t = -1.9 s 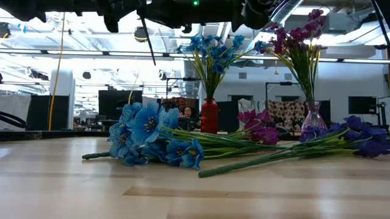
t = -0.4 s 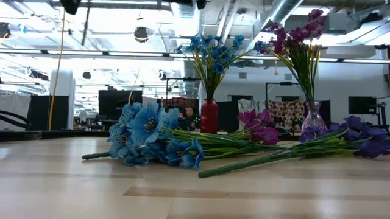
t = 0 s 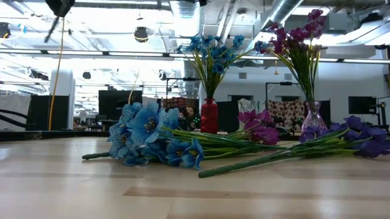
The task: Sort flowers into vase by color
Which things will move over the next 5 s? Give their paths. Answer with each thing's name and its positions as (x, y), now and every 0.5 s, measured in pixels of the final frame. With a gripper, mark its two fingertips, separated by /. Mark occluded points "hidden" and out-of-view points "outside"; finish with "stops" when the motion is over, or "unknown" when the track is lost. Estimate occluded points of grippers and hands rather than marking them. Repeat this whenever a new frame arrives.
robot's left gripper: outside outside outside outside outside (27, 5)/(27, 5) (6, 15)/(5, 15) (2, 24)/outside outside outside outside
robot's right gripper: outside outside/(156, 2) stops

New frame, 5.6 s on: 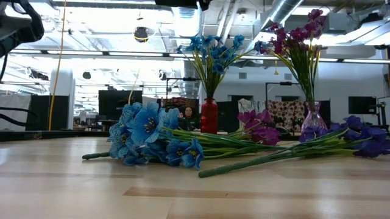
purple flower bunch: hidden hidden hidden (7, 6) (5, 4) hidden (18, 4) (24, 6) (29, 7) (40, 7) (46, 7)
robot's left gripper: outside outside (9, 13)/outside (58, 23)/(54, 9) (63, 8)/outside (79, 9)/outside (97, 16)/(96, 4) (108, 10)/outside (126, 27)/(127, 19) (132, 46)/(134, 40) (136, 57)/(137, 53)
robot's right gripper: outside/(156, 1) outside/(157, 4) outside/(158, 7) outside/(158, 7) outside/(158, 7) outside/(158, 7) (161, 15)/(165, 21) (165, 18)/(167, 23) (204, 59)/(200, 60) (257, 91)/(247, 94) (302, 104)/(280, 105)

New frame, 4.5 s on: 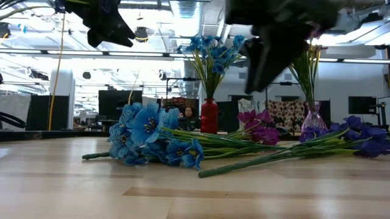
purple flower bunch: (40, 7) (46, 7) (46, 7) (46, 7) (44, 7) (35, 7) (30, 7) stops
purple flower bunch: (318, 145) (318, 145) (322, 145) (325, 145) (327, 113) (302, 76) (244, 40) (201, 16) (187, 7) (179, 5) (173, 6)
robot's left gripper: (132, 46)/(134, 40) (136, 57)/(137, 53) (136, 57)/(137, 53) (135, 57)/(137, 53) (136, 56)/(138, 52) (146, 39)/(146, 31) (146, 36)/(145, 26) (149, 20)/(147, 7) (150, 6)/outside (148, 7)/outside (149, 9)/outside
robot's right gripper: (257, 91)/(247, 94) (302, 104)/(280, 105) (316, 153)/(294, 146) (321, 161)/(307, 157) (326, 131)/(323, 131) (303, 81)/(300, 81) (228, 43)/(226, 41) (180, 14)/(178, 12) outside outside outside

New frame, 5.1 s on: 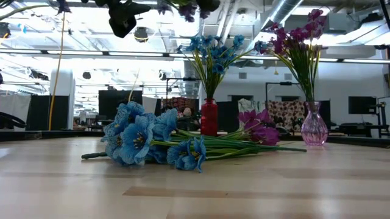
purple flower bunch: (172, 6) (169, 7) (167, 8) (161, 6) (141, 6) (125, 10) (122, 14) (93, 13) (86, 11) hidden hidden
robot's left gripper: (149, 9)/outside (149, 9)/outside (149, 7)/outside (147, 2)/outside (147, 1)/outside (149, 3)/(149, 1) outside outside outside outside outside
robot's right gripper: outside (153, 1)/outside outside outside outside (152, 4)/outside outside (162, 4)/outside (166, 10)/outside stops

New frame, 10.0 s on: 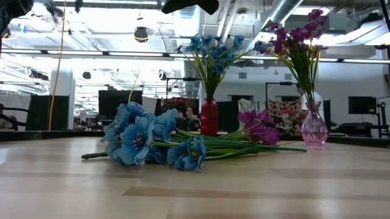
purple flower bunch: (54, 7) (46, 12) hidden hidden hidden hidden hidden hidden hidden (32, 4) (38, 9)
robot's right gripper: (164, 11)/outside (164, 11)/outside (164, 11)/outside (143, 1)/outside outside outside outside outside/(13, 18) outside/(15, 26) outside/(16, 19) outside/(21, 24)

